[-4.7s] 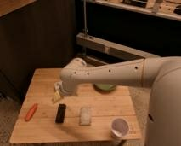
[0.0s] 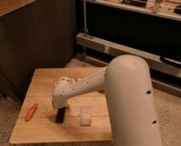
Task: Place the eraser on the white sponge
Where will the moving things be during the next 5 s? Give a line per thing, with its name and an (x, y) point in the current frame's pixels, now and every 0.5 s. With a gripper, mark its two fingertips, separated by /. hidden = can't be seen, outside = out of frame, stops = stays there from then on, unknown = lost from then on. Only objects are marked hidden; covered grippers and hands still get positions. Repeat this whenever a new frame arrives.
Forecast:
black rectangular eraser: (61, 114) (61, 114) (61, 114) (61, 114) (61, 114) (60, 114) (58, 118) (53, 121) (46, 124) stops
robot's right gripper: (48, 112)/(66, 104) (48, 112)/(66, 105) (47, 113)/(65, 105) (46, 113)/(64, 105) (46, 113)/(64, 105) (48, 112)/(61, 106) (51, 111)/(58, 108) (52, 109)/(54, 108) (49, 111)/(57, 107) (46, 112)/(59, 106) (46, 112)/(59, 106)

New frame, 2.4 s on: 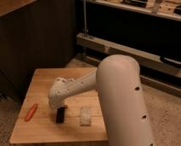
black rectangular eraser: (61, 114) (59, 117) (54, 120) (47, 124) (46, 124) stops
robot's right gripper: (48, 112)/(61, 106) (49, 112)/(59, 107) (53, 109)/(55, 108) (51, 110)/(56, 108) (46, 112)/(59, 106) (46, 112)/(59, 106) (45, 113)/(58, 107) (43, 115)/(57, 108) (38, 116)/(55, 104) (33, 117)/(48, 102) (35, 126)/(47, 108)

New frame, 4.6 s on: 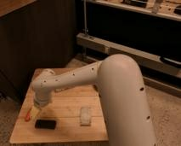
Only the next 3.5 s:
robot's right gripper: (32, 119)/(47, 103) (35, 127)/(47, 109) (35, 130)/(44, 111) (34, 131)/(44, 112) (36, 128)/(42, 115) (37, 124)/(41, 117) (37, 125)/(42, 115) (33, 131)/(41, 112)

